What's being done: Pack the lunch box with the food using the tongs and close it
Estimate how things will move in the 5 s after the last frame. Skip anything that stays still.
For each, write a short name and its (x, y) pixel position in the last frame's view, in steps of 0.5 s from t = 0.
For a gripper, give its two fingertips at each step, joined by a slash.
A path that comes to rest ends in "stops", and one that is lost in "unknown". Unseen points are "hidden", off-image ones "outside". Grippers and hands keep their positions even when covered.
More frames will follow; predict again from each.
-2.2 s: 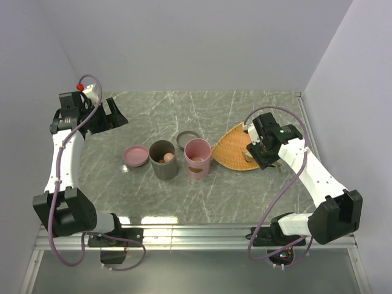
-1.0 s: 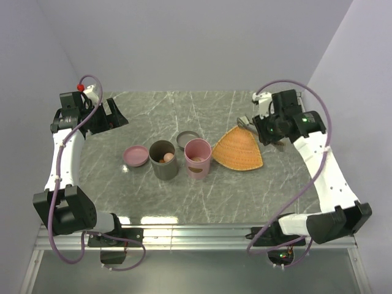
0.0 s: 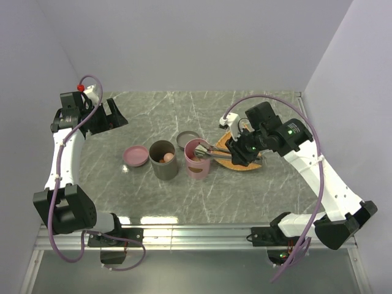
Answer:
metal tongs: (225, 155) (226, 153) (240, 141) (271, 134) (286, 142) (282, 142) (281, 149) (279, 158) stops
robot's left gripper: (109, 128)/(127, 122) (108, 128)/(127, 122) (108, 128)/(127, 122) (109, 128)/(127, 122) (109, 128)/(127, 122) (109, 128)/(127, 122) (109, 129)/(127, 123) (108, 130)/(126, 125) (111, 141)/(129, 136) (110, 157)/(123, 152) (112, 158)/(124, 155)
robot's right gripper: (233, 162)/(237, 156) (231, 161)/(237, 153) (233, 156)/(238, 149) (281, 138)/(289, 136) (285, 147)/(293, 146) (282, 148)/(290, 147) (279, 162)/(289, 160) (276, 169)/(289, 167) (274, 170)/(291, 167) (278, 136)/(297, 134) (268, 129)/(286, 124)

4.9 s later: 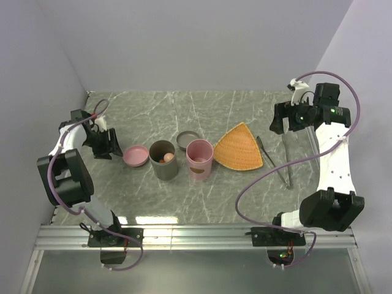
pink lid: (136, 156) (136, 156) (136, 156) (136, 155) (135, 155) (135, 148) (138, 126) (157, 118) (162, 120) stops
robot's left gripper: (111, 158)/(123, 155) (113, 152)/(123, 157) (124, 157)/(124, 169) (129, 159)/(127, 167) (129, 168)/(129, 171) (128, 161)/(128, 161) (137, 141)/(137, 142) (155, 130)/(155, 131) (159, 136)/(159, 136) stops
robot's right gripper: (271, 128)/(289, 123) (256, 139)/(271, 126) (255, 138)/(271, 126) (256, 136)/(272, 125) (255, 136)/(271, 124) (249, 134)/(265, 122) (238, 131)/(250, 109) (217, 135)/(228, 110) (176, 140)/(181, 122) (168, 134)/(172, 121) (167, 129)/(170, 120)

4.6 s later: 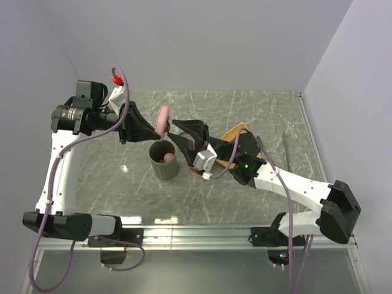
pink lid: (163, 122) (163, 122) (163, 122) (165, 122) (166, 122) (166, 123) (166, 123) (168, 123) (173, 122) (182, 130) (193, 142)
robot's left gripper: (160, 136)/(160, 136) (161, 136)/(161, 136) (162, 136)/(162, 137) (162, 136)/(162, 136) (163, 136)/(162, 136) (163, 135)/(163, 135) (164, 136)/(164, 136) (164, 136)/(164, 136) (165, 132)/(164, 139) (146, 107)/(150, 120) (123, 107)/(140, 115)
robot's right gripper: (167, 133)/(172, 121) (168, 127)/(170, 119) (168, 125)/(168, 125) (170, 126)/(173, 118) (170, 129)/(173, 120) (170, 133)/(171, 125) (168, 131)/(169, 126) (169, 129)/(169, 126) (171, 129)/(172, 126) (188, 126)/(188, 123) (193, 137)/(193, 135)

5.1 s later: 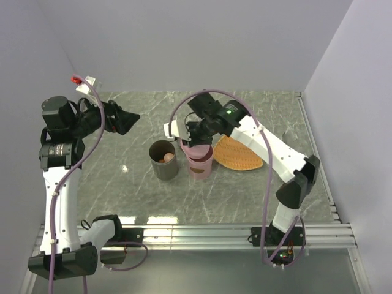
robot's left gripper: (121, 108)/(139, 115) (119, 113)/(138, 119) (118, 115)/(137, 123) (118, 118)/(137, 126) (118, 119)/(137, 127) (119, 120)/(138, 128) (119, 121)/(138, 128) (119, 121)/(138, 129) (120, 122)/(138, 129) (122, 125)/(139, 132) (125, 126)/(142, 133)
robot's right gripper: (194, 144)/(193, 141) (198, 150)/(197, 148) (196, 149)/(196, 147) (194, 151)/(194, 149) (194, 150)/(193, 148) (194, 147)/(193, 145) (195, 146)/(195, 143) (194, 150)/(194, 147) (194, 149)/(194, 147) (194, 151)/(193, 149) (194, 152)/(192, 146)

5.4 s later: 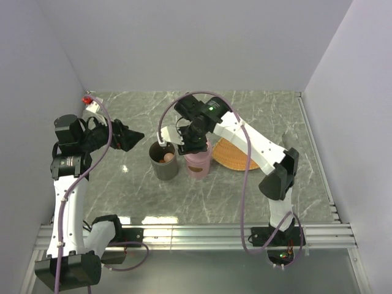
robot's left gripper: (128, 127)/(143, 133) (151, 130)/(152, 130) (188, 143)/(188, 143) (195, 140)/(195, 140) (197, 142)/(197, 142) (198, 142)/(198, 142) (197, 136)/(197, 136) (193, 141)/(194, 141) (190, 148)/(190, 148) (190, 148)/(190, 148) (189, 133)/(191, 133)
robot's right gripper: (195, 153)/(191, 142) (213, 131)/(214, 126) (202, 142)/(203, 142) (200, 144)/(201, 145) (202, 145)/(203, 146) (201, 145)/(203, 146) (202, 143)/(204, 144) (198, 148)/(199, 148) (195, 152)/(197, 152) (195, 153)/(196, 154) (194, 141)/(196, 141)

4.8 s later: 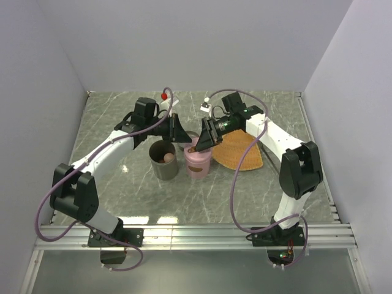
grey lid: (188, 140) (188, 140) (188, 140) (188, 140) (188, 140) (189, 138) (195, 128) (216, 89) (212, 93) (196, 102) (188, 103)
robot's left gripper: (191, 140)/(192, 140) (175, 122)/(181, 122) (162, 118)/(172, 118) (157, 118)/(168, 118) (155, 121)/(164, 118) (154, 120)/(164, 118) (154, 120)/(164, 117) (148, 113)/(158, 116) (166, 104)/(168, 113) (181, 111)/(178, 117) (183, 112)/(181, 115)
robot's right gripper: (194, 150)/(197, 150) (201, 120)/(208, 118) (207, 123)/(217, 121) (196, 137)/(205, 134) (192, 142)/(200, 138) (197, 141)/(199, 140) (203, 132)/(203, 132) (218, 92)/(218, 92) (207, 92)/(207, 92) (190, 100)/(190, 100) (182, 101)/(182, 101)

